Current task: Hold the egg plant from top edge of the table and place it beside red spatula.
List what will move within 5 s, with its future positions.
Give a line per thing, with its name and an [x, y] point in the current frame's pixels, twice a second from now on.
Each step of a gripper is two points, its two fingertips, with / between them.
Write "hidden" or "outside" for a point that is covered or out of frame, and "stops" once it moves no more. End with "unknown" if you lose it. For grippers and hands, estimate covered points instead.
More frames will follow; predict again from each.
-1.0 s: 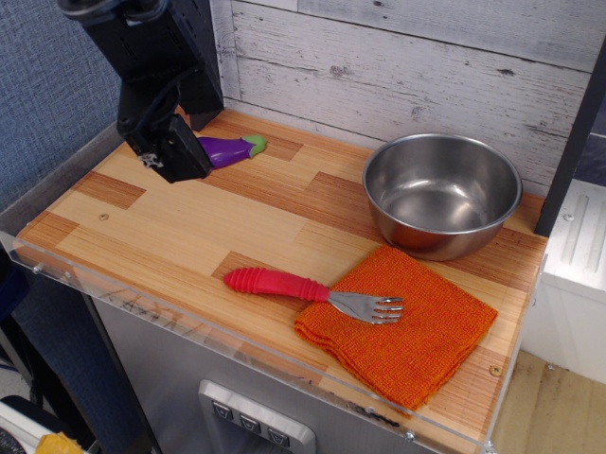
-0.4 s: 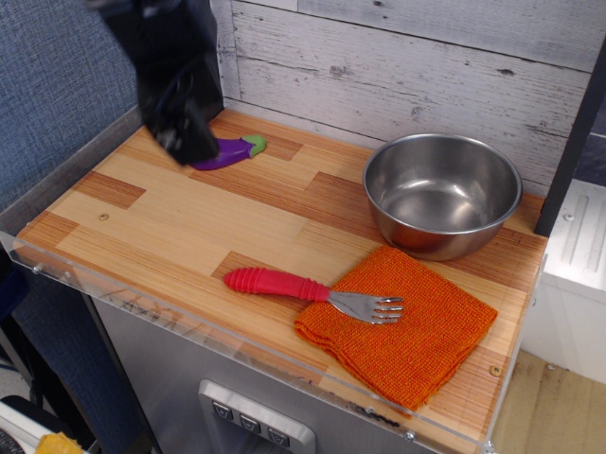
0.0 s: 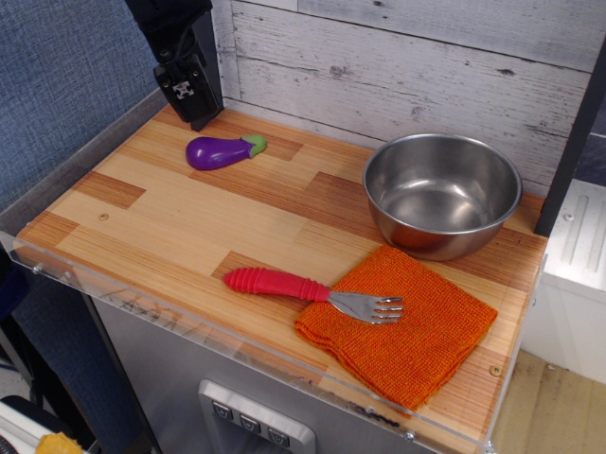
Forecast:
purple toy eggplant: [222, 152] [222, 152] [222, 152] [222, 153] [222, 154] [222, 154] [223, 154] [222, 111] [234, 121] [229, 165] [222, 211]
black robot gripper: [200, 117]/[197, 87] [213, 136]/[201, 104] [229, 141]/[200, 113] [223, 159]/[203, 130] [224, 173]/[217, 144] [223, 172]/[216, 146] [224, 172]/[217, 149] [222, 131]/[216, 107] [231, 146]/[227, 120] [219, 191]/[220, 164] [206, 236]/[212, 208]

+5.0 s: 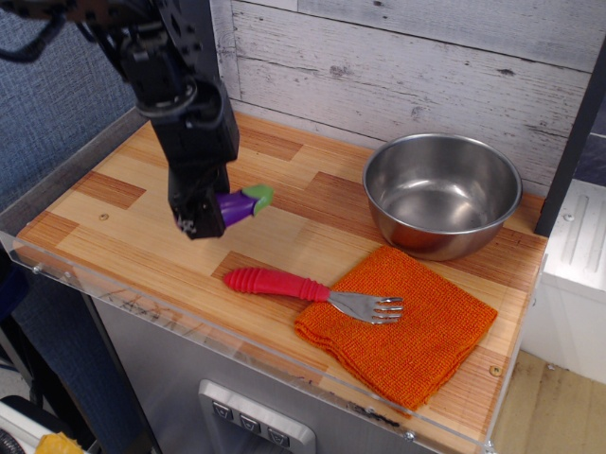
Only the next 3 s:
purple toy eggplant: [222, 211] [226, 239] [227, 245] stops
black robot gripper: [206, 236]/[212, 208] [214, 265]/[218, 236] [215, 272]/[220, 241] [214, 255]/[220, 220] [214, 224]/[220, 188] [195, 156]/[201, 123] [188, 138]/[194, 105]

